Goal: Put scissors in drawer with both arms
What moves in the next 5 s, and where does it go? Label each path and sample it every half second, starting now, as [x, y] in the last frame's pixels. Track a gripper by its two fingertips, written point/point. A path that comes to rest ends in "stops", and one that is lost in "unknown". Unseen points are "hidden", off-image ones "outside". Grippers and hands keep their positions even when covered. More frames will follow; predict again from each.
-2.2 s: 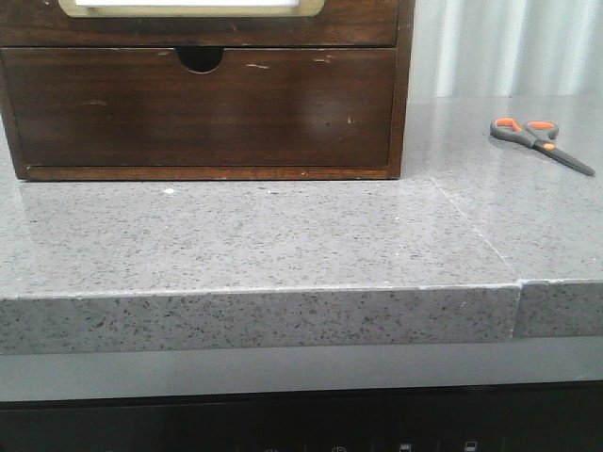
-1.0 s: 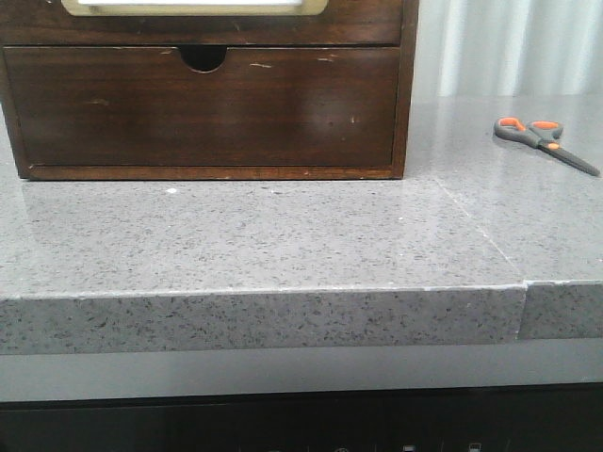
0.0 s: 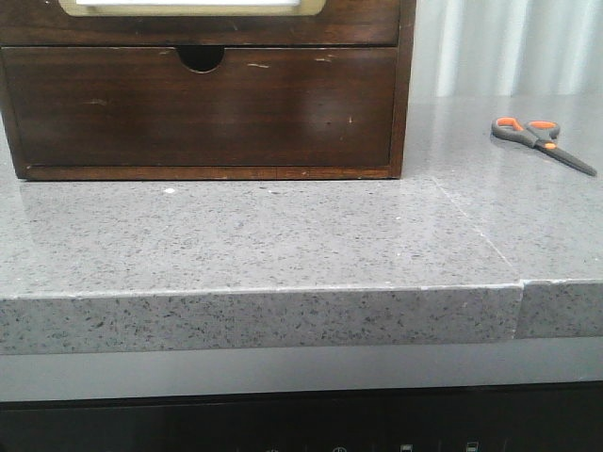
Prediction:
wooden drawer with white handle: [200, 23] [200, 23] [200, 23] [200, 23] [200, 23] [200, 23] [201, 22] [210, 24] [228, 31] [233, 39] [232, 42]
left gripper: outside outside outside outside outside [99, 52]/[99, 60] [124, 24]/[127, 32] [97, 18]/[101, 26] [35, 26]/[37, 37] [9, 53]/[11, 65] outside

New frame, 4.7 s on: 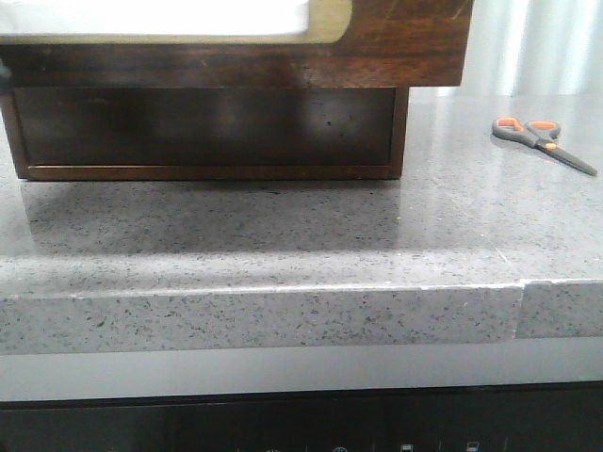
right gripper: outside outside outside outside outside outside outside [536, 137]/[593, 134] [540, 142]/[577, 142] [545, 146]/[561, 148] outside

